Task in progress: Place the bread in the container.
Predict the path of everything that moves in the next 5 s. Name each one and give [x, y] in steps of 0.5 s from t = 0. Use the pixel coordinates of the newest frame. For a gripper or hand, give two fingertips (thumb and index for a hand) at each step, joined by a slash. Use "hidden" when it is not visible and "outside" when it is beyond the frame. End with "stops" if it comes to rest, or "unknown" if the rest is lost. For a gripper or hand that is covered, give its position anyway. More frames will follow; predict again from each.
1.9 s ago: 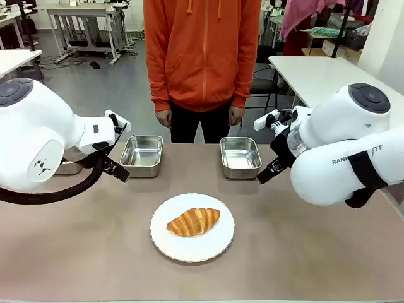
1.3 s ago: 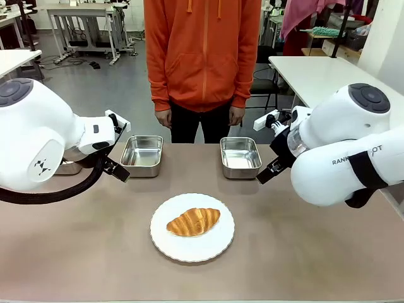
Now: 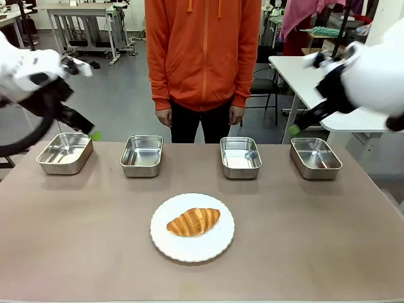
robot's left gripper: [102, 141]/[84, 130] [47, 137]/[48, 124] [49, 140]/[50, 126] [20, 119]/[20, 106] outside outside outside stops
robot's right gripper: [310, 123]/[289, 133] [360, 112]/[352, 124] [359, 113]/[351, 126] [374, 103]/[367, 113] [391, 96]/[386, 103] [401, 93]/[396, 99] stops

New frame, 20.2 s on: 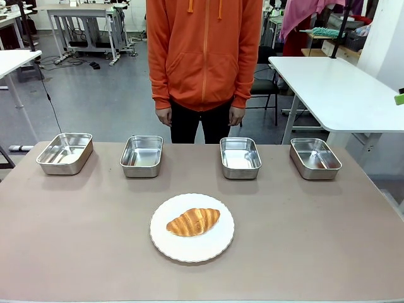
hand on the left: [170, 123]/[170, 126] [171, 123]/[171, 126] [172, 123]/[172, 126] [171, 123]/[171, 127] [170, 124]/[170, 127] [173, 123]/[173, 126] [178, 122]/[178, 125] [189, 123]/[189, 127] [185, 123]/[185, 127] [176, 122]/[176, 126] [169, 122]/[169, 126]
hand on the right: [230, 122]/[229, 125] [230, 122]/[230, 125] [231, 122]/[230, 125] [231, 122]/[230, 126] [230, 123]/[229, 126] [251, 125]/[255, 128] [286, 128]/[299, 131] [294, 132]/[307, 136] stops
robot's right gripper: [401, 94]/[397, 100] [401, 94]/[397, 100] [401, 94]/[397, 100] [401, 94]/[397, 100] [401, 94]/[397, 100] [401, 94]/[397, 100] [401, 94]/[397, 100] [401, 94]/[397, 100] [401, 94]/[397, 100] [395, 95]/[390, 101] [319, 125]/[322, 135]

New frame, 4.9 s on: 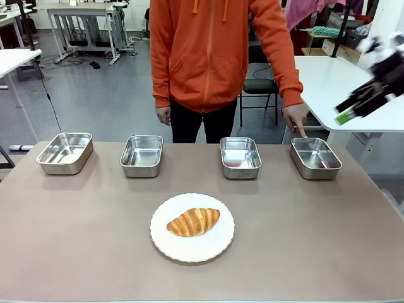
robot's right gripper: [332, 116]/[333, 125] [297, 151]/[307, 163] [297, 149]/[307, 162] [245, 148]/[253, 164] [213, 169]/[219, 189] [212, 172]/[219, 193] [204, 173]/[210, 195] [191, 189]/[195, 212] [190, 201]/[195, 225] [190, 209]/[196, 234] [191, 214]/[197, 239]

